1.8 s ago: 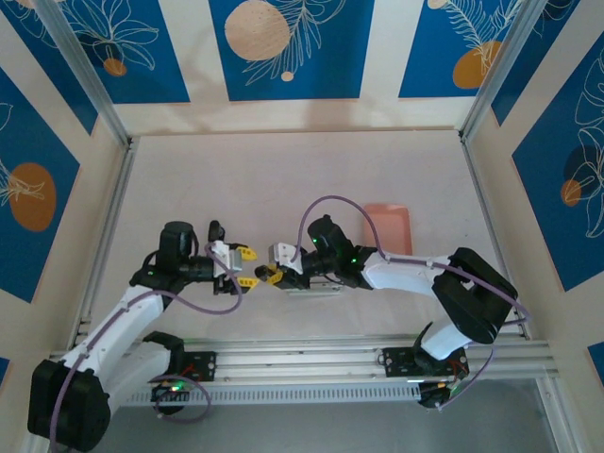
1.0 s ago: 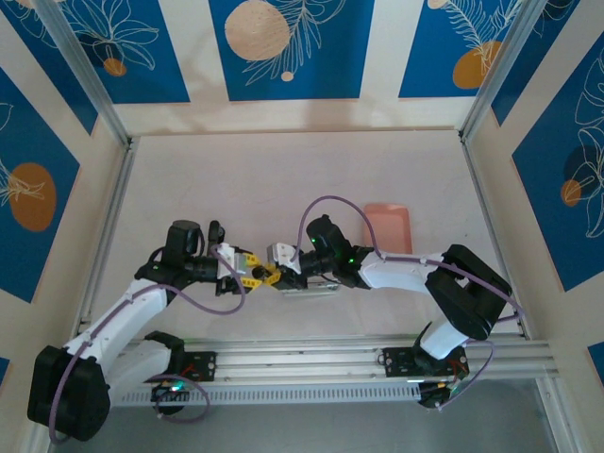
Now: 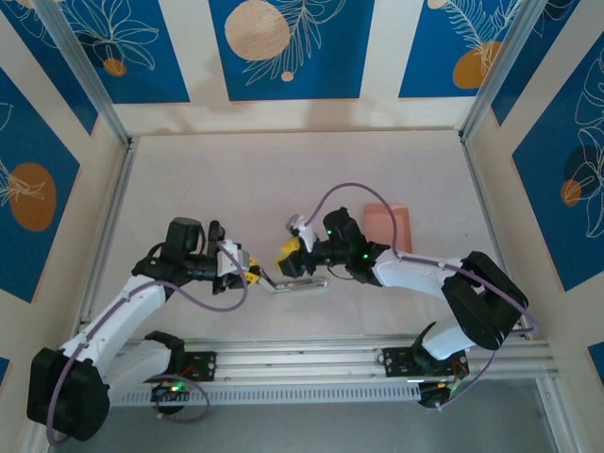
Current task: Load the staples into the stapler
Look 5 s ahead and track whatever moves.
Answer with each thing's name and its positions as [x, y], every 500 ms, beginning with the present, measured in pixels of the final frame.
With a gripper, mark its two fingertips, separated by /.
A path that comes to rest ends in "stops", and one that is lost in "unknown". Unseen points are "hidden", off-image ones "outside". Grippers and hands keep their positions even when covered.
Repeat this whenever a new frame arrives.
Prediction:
grey stapler with black tip: [288, 281] [280, 280] [277, 281] [275, 282] [271, 282] [271, 283] [272, 285] [273, 279] [277, 277] [281, 273] [283, 267]
robot's left gripper: [258, 268]/[258, 276] [253, 264]/[253, 272] [251, 265]/[251, 273] [250, 265]/[251, 273] [255, 264]/[255, 271] [279, 263]/[280, 269] [291, 265]/[292, 270] [296, 261]/[297, 266] [301, 258]/[303, 262] [301, 251]/[304, 254] [301, 242]/[304, 245]
robot's right gripper: [274, 262]/[281, 250] [304, 262]/[314, 265] [306, 276]/[314, 279] [302, 278]/[309, 281] [297, 280]/[302, 282] [291, 278]/[296, 280] [292, 275]/[299, 279] [306, 276]/[315, 281] stops

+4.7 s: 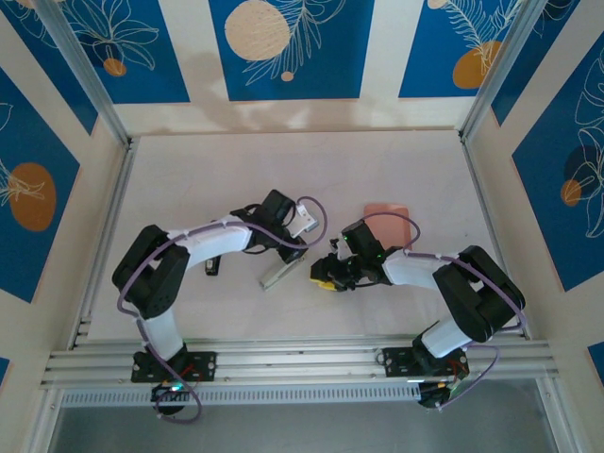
grey stapler with black tip: [282, 271] [284, 265] [282, 256] [281, 243] [282, 236] stops
black stapler: [214, 248] [214, 248] [214, 248] [214, 248] [214, 248] [214, 248] [214, 248] [216, 248] [233, 244] [253, 243] [257, 244]
robot's left gripper: [302, 247]/[304, 250] [300, 242]/[303, 245] [293, 234]/[298, 236] [277, 220]/[284, 220] [266, 210]/[286, 210] [205, 208]/[228, 205] [201, 244]/[221, 240] [211, 245]/[218, 243] [227, 237]/[234, 236] [251, 241]/[258, 240] [252, 231]/[269, 229]
robot's right gripper: [310, 278]/[319, 283] [310, 277]/[319, 282] [310, 277]/[319, 282] [310, 278]/[319, 283] [312, 277]/[321, 282] [312, 279]/[322, 284] [308, 279]/[319, 284] [309, 280]/[320, 285] [309, 280]/[320, 284] [309, 277]/[320, 281] [319, 268]/[332, 272]

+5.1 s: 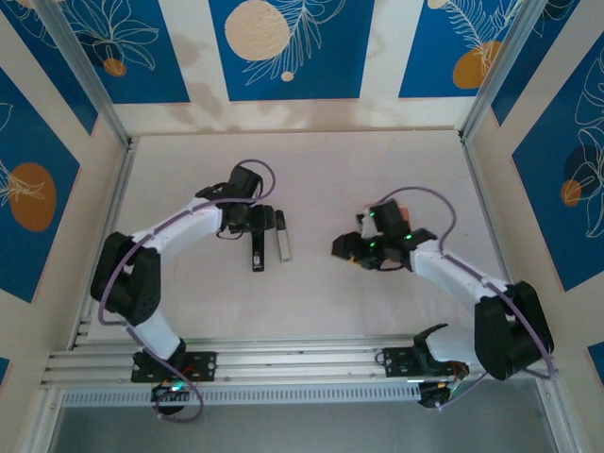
pink tray with staples: [388, 233] [388, 233] [371, 237] [354, 241] [342, 245] [332, 246] stops
robot's left gripper: [248, 225]/[270, 223] [215, 218]/[241, 212] [208, 224]/[234, 218] [207, 224]/[234, 218] [205, 222]/[233, 215] [203, 219]/[231, 212] [164, 182]/[202, 180] [168, 225]/[204, 225] [171, 217]/[206, 217] [173, 218]/[208, 219] [180, 225]/[214, 228]
robot's right gripper: [333, 252]/[347, 258] [418, 219]/[433, 234] [394, 218]/[408, 231] [348, 226]/[365, 234] [351, 238]/[369, 248] [341, 242]/[359, 252] [370, 179]/[403, 184] [396, 204]/[429, 208] [397, 213]/[427, 217] [380, 211]/[409, 210] [381, 208]/[410, 207]

